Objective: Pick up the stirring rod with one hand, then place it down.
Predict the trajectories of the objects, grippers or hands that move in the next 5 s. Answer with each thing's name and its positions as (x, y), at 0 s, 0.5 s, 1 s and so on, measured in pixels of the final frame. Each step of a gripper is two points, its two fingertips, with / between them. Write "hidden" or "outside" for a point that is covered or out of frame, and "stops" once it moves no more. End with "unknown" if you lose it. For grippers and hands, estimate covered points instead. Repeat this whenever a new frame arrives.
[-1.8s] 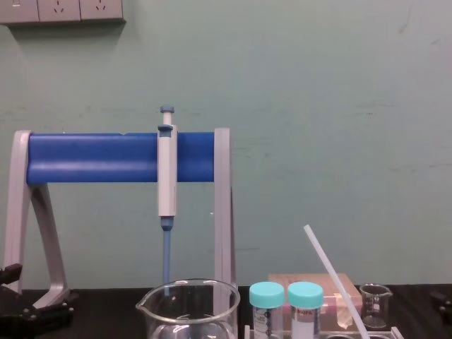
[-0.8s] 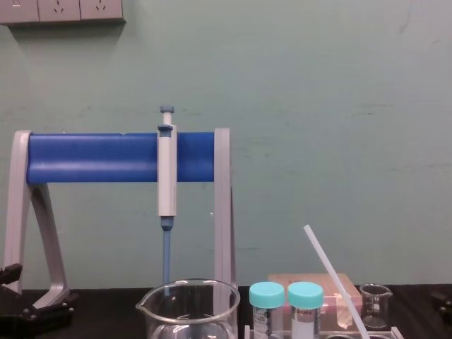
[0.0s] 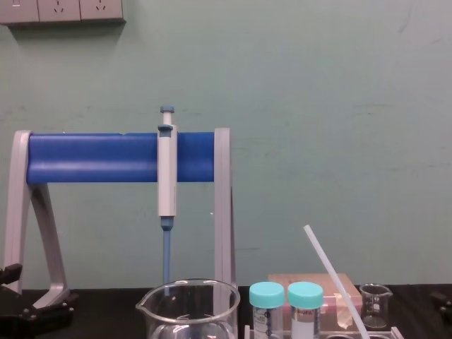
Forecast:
white stirring rod: (355, 316) (355, 316) (355, 316) (355, 316) (355, 316) (355, 316) (355, 316) (355, 316) (355, 304) (355, 292) (356, 280)
right black gripper: (434, 300)/(451, 290) (434, 300)/(451, 290) (401, 265)/(437, 256) (356, 242)/(401, 233) (309, 245)/(352, 233) (299, 253)/(339, 241) (301, 256)/(336, 246) (303, 259)/(333, 250) (310, 244)/(332, 237) (317, 230)/(332, 224) (324, 215)/(332, 211)

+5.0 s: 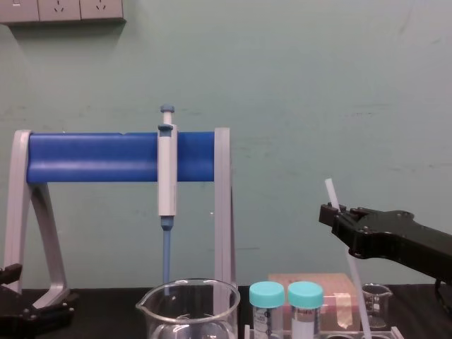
white stirring rod: (356, 280) (384, 203) (412, 159) (426, 167) (427, 177) (425, 178) (420, 179) (408, 179) (408, 182) (396, 204) (383, 223)
right black gripper: (324, 215)/(332, 211) (359, 140)/(368, 137) (392, 96)/(401, 93) (404, 104)/(412, 101) (403, 113)/(412, 110) (401, 115)/(409, 112) (396, 115)/(405, 112) (384, 116)/(393, 113) (383, 119)/(392, 116) (371, 140)/(379, 137) (357, 159)/(366, 156)

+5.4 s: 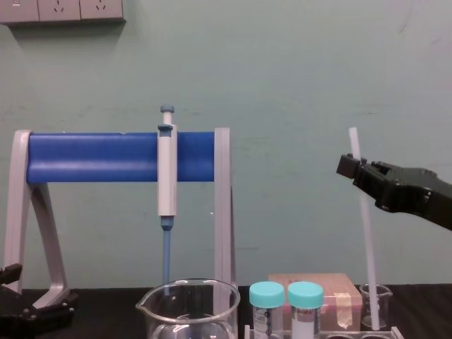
white stirring rod: (368, 230) (367, 251) (366, 272) (366, 288) (369, 296) (371, 303) (367, 304) (358, 308) (354, 315) stops
right black gripper: (343, 165)/(351, 162) (341, 186)/(349, 183) (339, 207)/(348, 204) (340, 222)/(348, 219) (343, 230)/(352, 227) (346, 237)/(355, 234) (342, 239)/(356, 234) (331, 239)/(360, 231) (338, 241)/(378, 231) (369, 244)/(411, 234) (399, 246)/(445, 237)

